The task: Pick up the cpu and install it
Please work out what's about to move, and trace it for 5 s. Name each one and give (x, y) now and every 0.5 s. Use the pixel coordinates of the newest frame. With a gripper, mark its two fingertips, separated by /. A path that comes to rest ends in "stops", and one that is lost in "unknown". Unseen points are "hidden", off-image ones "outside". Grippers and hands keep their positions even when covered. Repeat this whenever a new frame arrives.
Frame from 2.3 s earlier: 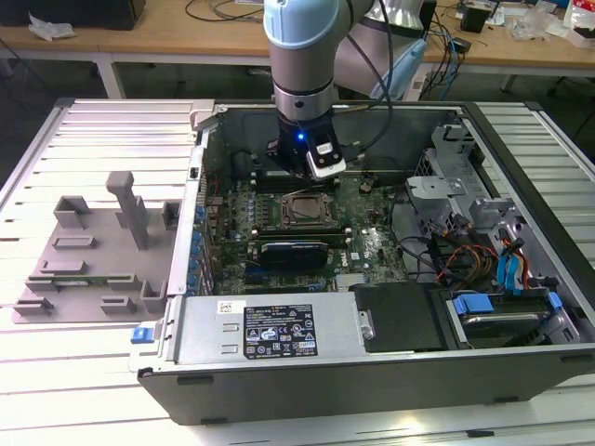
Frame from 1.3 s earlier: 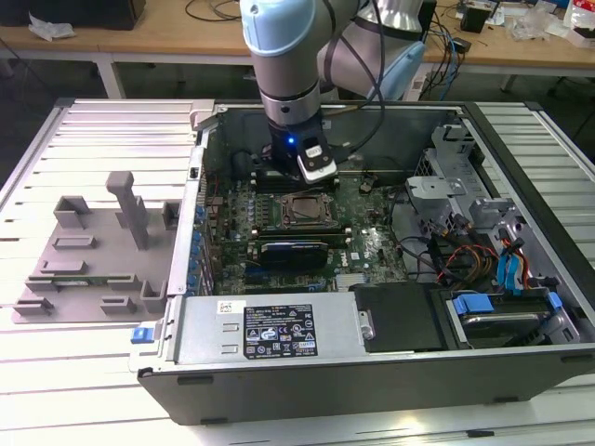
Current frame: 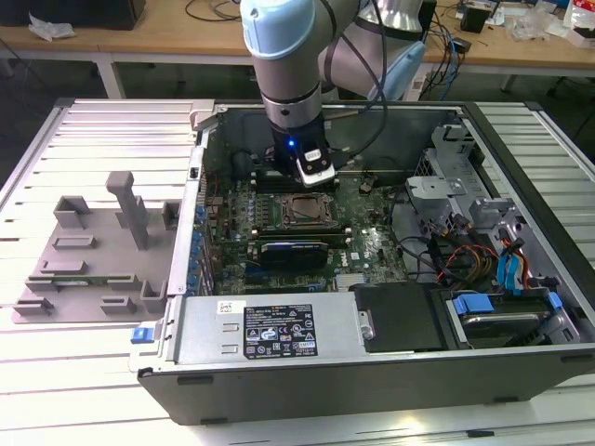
gripper: (309, 190)/(308, 190) (310, 181)/(309, 181) (306, 188)/(306, 188) (301, 193)/(300, 193) (303, 194)/(303, 193) (306, 195)/(306, 195) (307, 203)/(307, 203) (307, 206)/(307, 206) (308, 206)/(308, 206) (309, 201)/(308, 202) (309, 200)/(308, 200)

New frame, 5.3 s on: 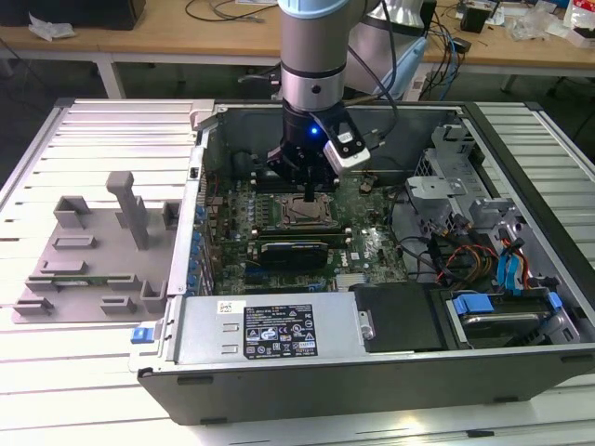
gripper: (309, 200)/(308, 200) (309, 200)/(308, 200) (309, 199)/(309, 199) (309, 197)/(309, 197) (309, 197)/(309, 197) (309, 198)/(309, 198) (310, 201)/(309, 201) (310, 203)/(310, 203) (311, 209)/(310, 209) (311, 215)/(310, 215) (306, 215)/(306, 215)

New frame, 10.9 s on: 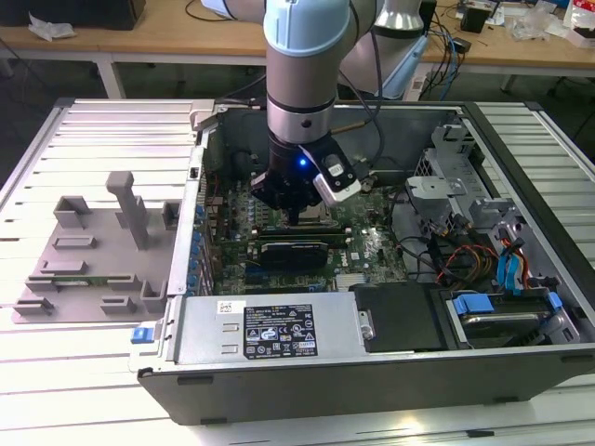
gripper: (293, 222)/(293, 222) (293, 224)/(293, 224) (293, 224)/(293, 224) (289, 224)/(289, 224) (284, 226)/(284, 226) (284, 225)/(283, 225) (282, 225)/(281, 225) (281, 224)/(280, 224) (277, 224)/(276, 224) (277, 222)/(276, 222) (277, 206)/(276, 206)

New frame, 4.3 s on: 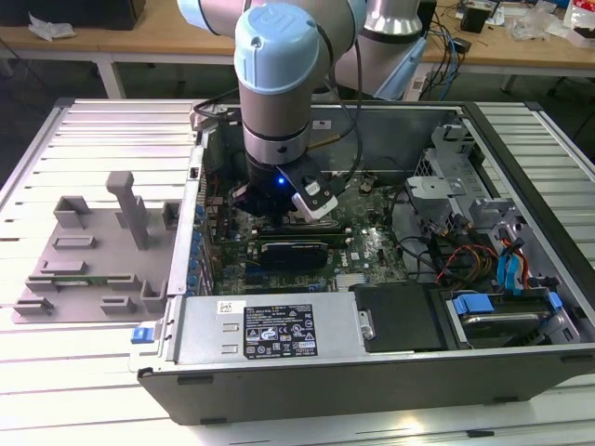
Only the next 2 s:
gripper: (277, 224)/(276, 224) (277, 213)/(276, 213) (277, 203)/(277, 203) (285, 203)/(284, 203) (297, 203)/(297, 203)

